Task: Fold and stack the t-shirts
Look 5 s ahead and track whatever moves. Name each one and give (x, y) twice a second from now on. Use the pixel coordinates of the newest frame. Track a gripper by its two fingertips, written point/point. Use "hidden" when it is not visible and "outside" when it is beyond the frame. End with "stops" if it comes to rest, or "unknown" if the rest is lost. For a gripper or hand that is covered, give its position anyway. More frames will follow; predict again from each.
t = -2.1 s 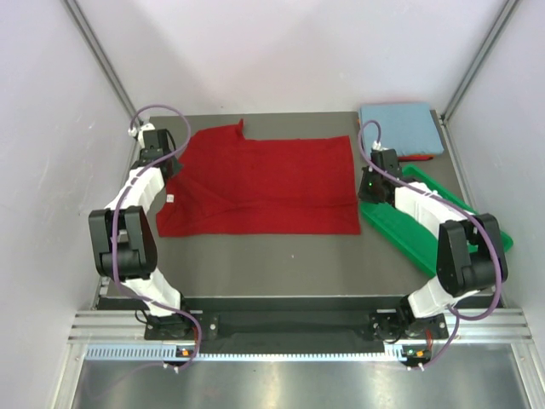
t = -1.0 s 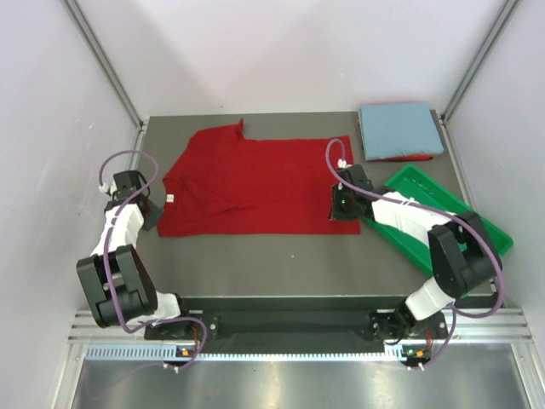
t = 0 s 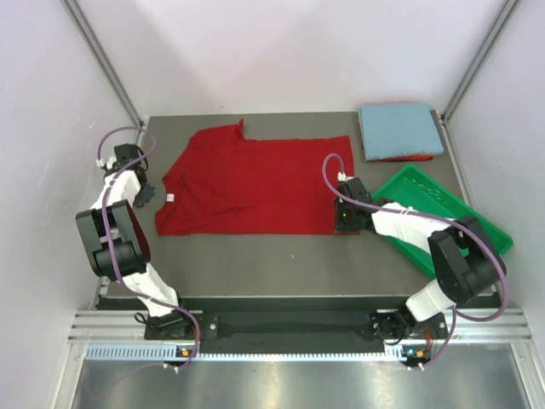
robot's left gripper: (143, 205)/(147, 202) (177, 181)/(184, 175) (188, 186)/(196, 180) (191, 177)/(191, 177) (201, 171)/(201, 171) (213, 165)/(213, 165) (211, 161)/(211, 161) (190, 171)/(196, 168) (166, 212)/(166, 212) (159, 219)/(159, 219) (166, 192)/(171, 188)
robot's right gripper: (335, 229)/(338, 229) (328, 221)/(331, 221) (328, 218)/(331, 218) (328, 218)/(331, 218) (326, 217)/(330, 217) (326, 216)/(330, 216) (326, 216)/(330, 216) (319, 207)/(324, 207) (289, 202)/(293, 201) (293, 208)/(297, 207) (296, 210)/(301, 210)

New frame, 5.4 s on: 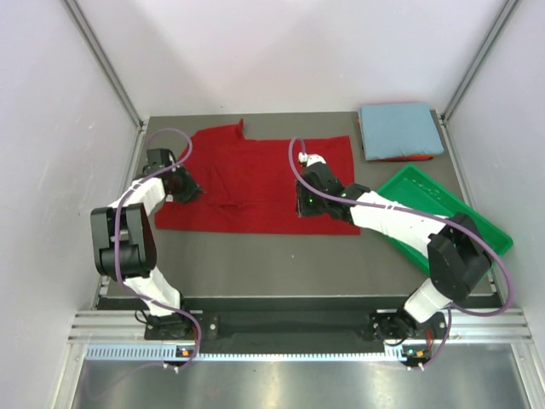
robot's left gripper: (199, 196)/(205, 192) (207, 201)/(213, 196) (209, 201)/(211, 200) (215, 186)/(215, 186) (227, 176)/(228, 176) (238, 173)/(242, 170) (201, 183)/(207, 179) (162, 208)/(165, 205) (164, 220)/(168, 217) (161, 220)/(164, 217) (155, 221)/(160, 217)
robot's right gripper: (298, 209)/(302, 208) (300, 210)/(304, 210) (300, 210)/(305, 209) (300, 210)/(305, 209) (300, 210)/(305, 209) (300, 211)/(305, 210) (302, 212)/(306, 211) (315, 219)/(320, 219) (327, 227)/(331, 226) (331, 234)/(335, 234) (334, 236)/(339, 235)

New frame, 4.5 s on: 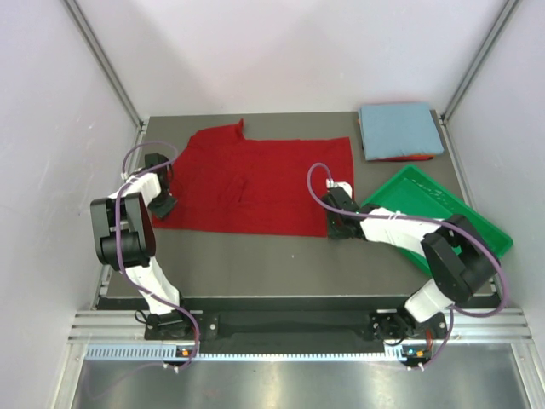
robot's left gripper: (161, 220)/(165, 217) (155, 223)/(160, 219) (161, 165)/(172, 156) (177, 143)/(188, 135) (185, 141)/(193, 136) (191, 139)/(198, 134) (198, 134)/(198, 134) (193, 133)/(193, 133) (189, 135)/(189, 135) (183, 144)/(183, 144) (180, 151)/(180, 151)
robot's right gripper: (331, 233)/(334, 233) (334, 238)/(339, 238) (342, 177)/(348, 178) (341, 147)/(349, 147) (341, 144)/(352, 145) (337, 140)/(349, 143) (340, 139)/(342, 140) (344, 141)/(344, 141) (344, 136)/(344, 136) (344, 147)/(344, 147) (345, 158)/(345, 158)

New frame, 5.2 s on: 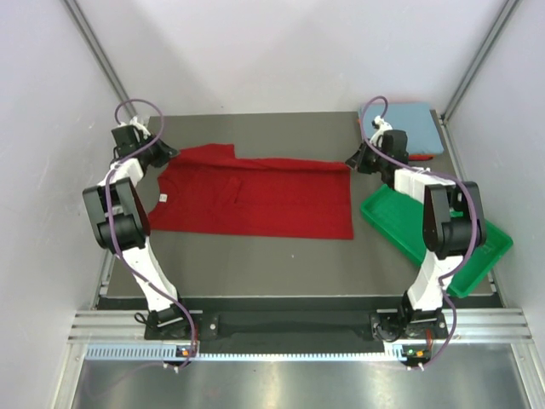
robot's left gripper: (178, 153)/(178, 153) (176, 158)/(176, 158) (173, 164)/(173, 164) (171, 162)/(171, 162) (170, 187)/(172, 185) (167, 177)/(174, 172) (181, 158)/(190, 153) (200, 164)/(207, 161) (205, 162)/(205, 162) (202, 170)/(203, 170) (204, 188)/(205, 188)
robot's right gripper: (346, 163)/(346, 163) (346, 164)/(346, 164) (347, 169)/(347, 169) (348, 165)/(348, 165) (347, 189)/(348, 189) (339, 184)/(345, 185) (318, 176)/(326, 176) (307, 177)/(315, 177) (307, 180)/(315, 180) (311, 184)/(319, 184) (321, 189)/(328, 189)

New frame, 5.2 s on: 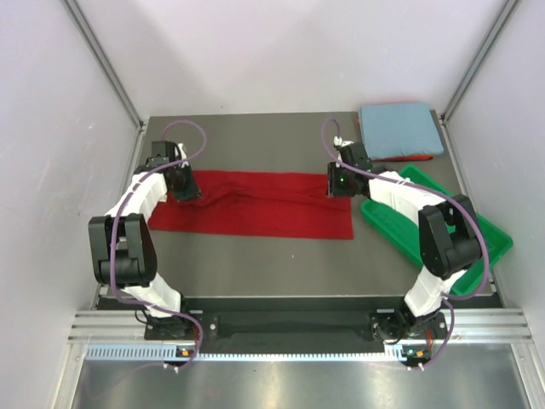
robot's left gripper: (200, 197)/(201, 197) (183, 208)/(189, 205) (201, 202)/(210, 198) (214, 210)/(216, 209) (211, 215)/(211, 215) (204, 210)/(214, 207) (208, 216)/(214, 214) (207, 216)/(212, 214) (207, 215)/(209, 215) stops
robot's right gripper: (327, 194)/(335, 193) (336, 197)/(343, 196) (328, 195)/(336, 194) (327, 200)/(335, 199) (330, 197)/(337, 196) (335, 182)/(346, 182) (345, 185)/(355, 185) (348, 180)/(348, 180) (347, 173)/(347, 173) (352, 175)/(359, 176) (345, 188)/(347, 189)

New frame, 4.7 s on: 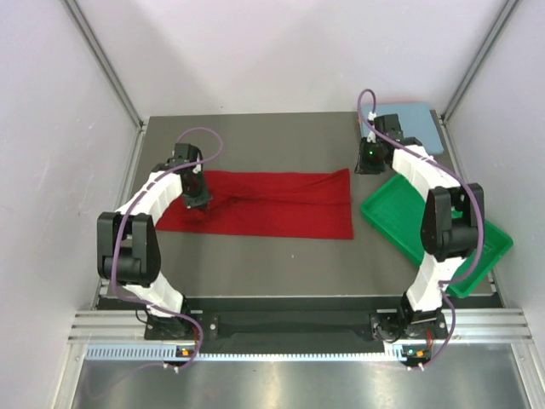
robot's left gripper: (207, 207)/(207, 207) (208, 219)/(208, 219) (200, 211)/(200, 211) (198, 209)/(198, 209) (199, 212)/(199, 212) (188, 200)/(193, 199) (180, 178)/(186, 175) (168, 181)/(176, 177) (169, 174)/(175, 171) (169, 173)/(169, 173) (166, 171)/(166, 171)
robot's right gripper: (356, 172)/(360, 173) (338, 199)/(339, 199) (344, 206)/(344, 206) (344, 203)/(347, 203) (342, 202)/(343, 202) (344, 201)/(344, 201) (344, 202)/(346, 202) (336, 171)/(345, 171) (344, 168)/(353, 169) (343, 172)/(347, 172) (348, 167)/(348, 167)

